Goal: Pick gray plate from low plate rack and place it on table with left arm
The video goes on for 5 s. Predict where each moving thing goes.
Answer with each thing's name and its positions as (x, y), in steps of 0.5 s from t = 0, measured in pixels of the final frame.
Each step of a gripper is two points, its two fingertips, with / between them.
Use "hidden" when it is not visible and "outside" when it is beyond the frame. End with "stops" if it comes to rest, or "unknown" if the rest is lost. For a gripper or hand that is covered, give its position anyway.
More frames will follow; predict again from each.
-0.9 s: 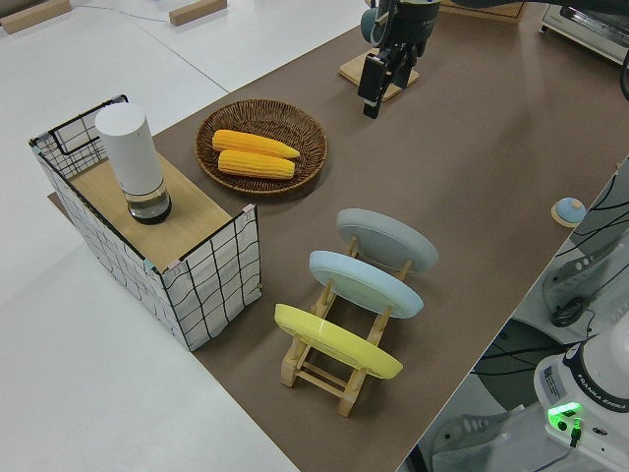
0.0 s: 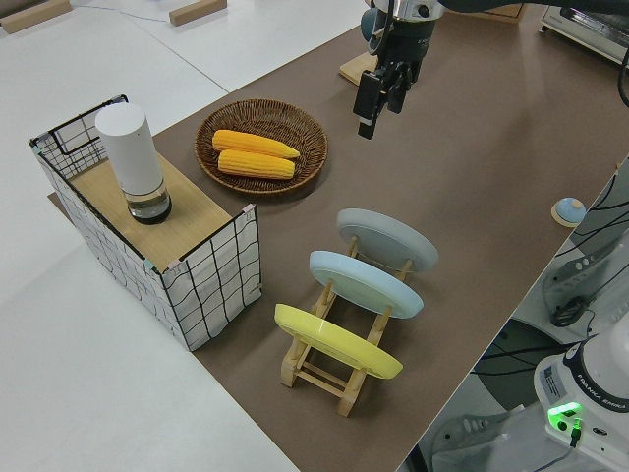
gray plate: (387, 241) (387, 241) (387, 241) (387, 240) (386, 239) (388, 237) (392, 232) (403, 216) (410, 200) (416, 184) (421, 168)
black robot gripper: (365, 137)/(394, 112) (366, 173)/(394, 152) (368, 209)/(395, 192) (370, 234)/(390, 221) (373, 234)/(380, 226) (374, 230)/(381, 222) (377, 222)/(384, 215) (388, 205)/(395, 197) (396, 193)/(402, 187) (403, 186)/(409, 179) (411, 178)/(415, 171)

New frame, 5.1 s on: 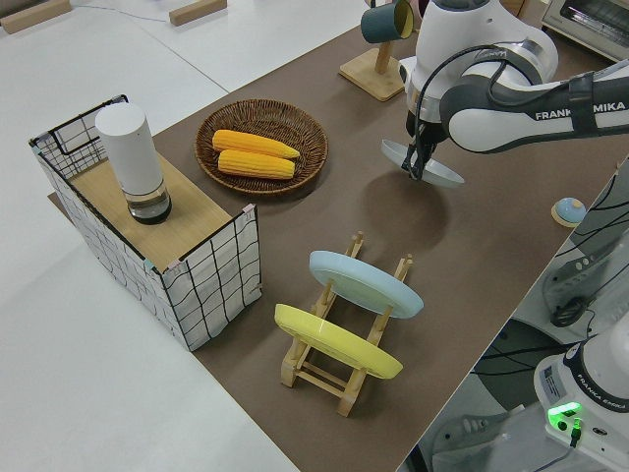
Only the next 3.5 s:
gray plate: (423, 164) (434, 179) (439, 189) (437, 193) (434, 198) stops
black robot gripper: (413, 176)/(417, 169) (424, 193)/(428, 185) (425, 197)/(432, 186) (412, 182)/(426, 165) (400, 167)/(419, 143) (402, 147)/(427, 121) (410, 125)/(439, 98) (416, 110)/(447, 83)

